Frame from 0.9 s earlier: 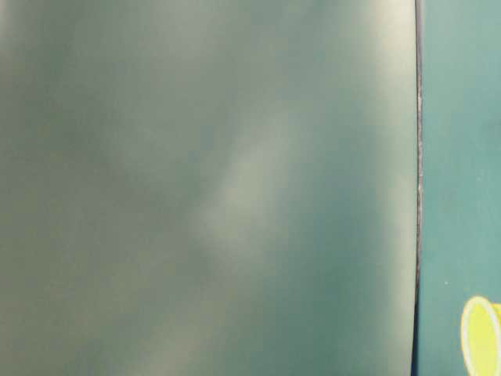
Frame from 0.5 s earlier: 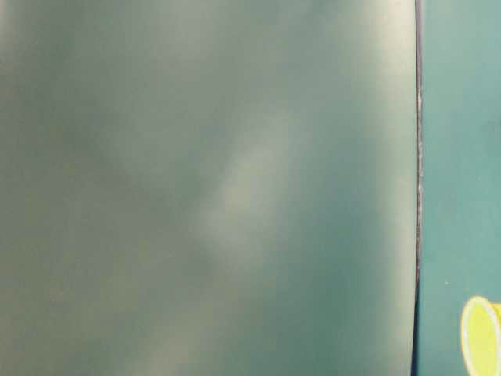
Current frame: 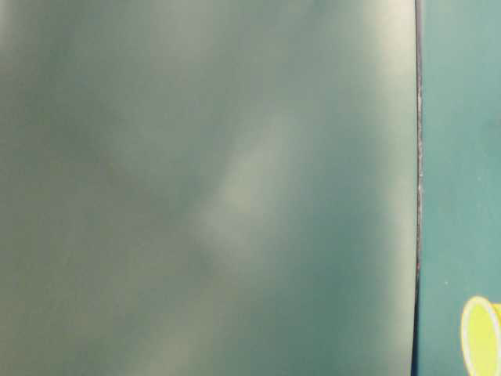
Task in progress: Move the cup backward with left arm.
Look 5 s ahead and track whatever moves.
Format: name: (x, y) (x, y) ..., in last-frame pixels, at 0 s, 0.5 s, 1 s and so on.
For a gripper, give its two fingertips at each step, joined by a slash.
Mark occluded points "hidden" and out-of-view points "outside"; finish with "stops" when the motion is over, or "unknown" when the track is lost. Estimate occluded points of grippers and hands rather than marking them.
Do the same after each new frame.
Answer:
yellow-orange plastic cup: (487, 338) (487, 338) (487, 338) (487, 338) (487, 337) (488, 332) (486, 323) (480, 315) (460, 300) (422, 284) (397, 290)
black and white robot gripper: outside outside outside outside outside (499, 335)/(499, 364) (497, 316)/(499, 341) (489, 306)/(499, 327) (463, 288)/(481, 291) (422, 271)/(437, 263) (398, 275)/(407, 268)

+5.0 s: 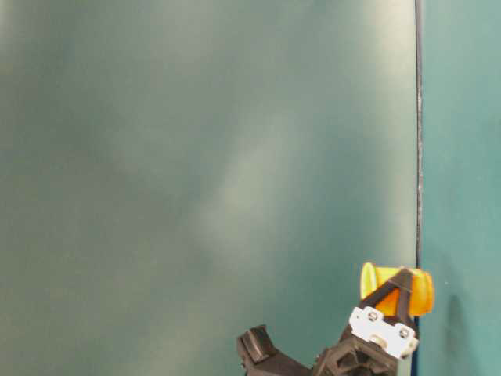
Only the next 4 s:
yellow-orange plastic cup: (397, 291) (388, 296) (378, 295) (379, 296) stops
black and white robot gripper: (398, 276)/(406, 269) (389, 280)/(395, 275) (380, 279)/(384, 273) (380, 279)/(384, 274) stops

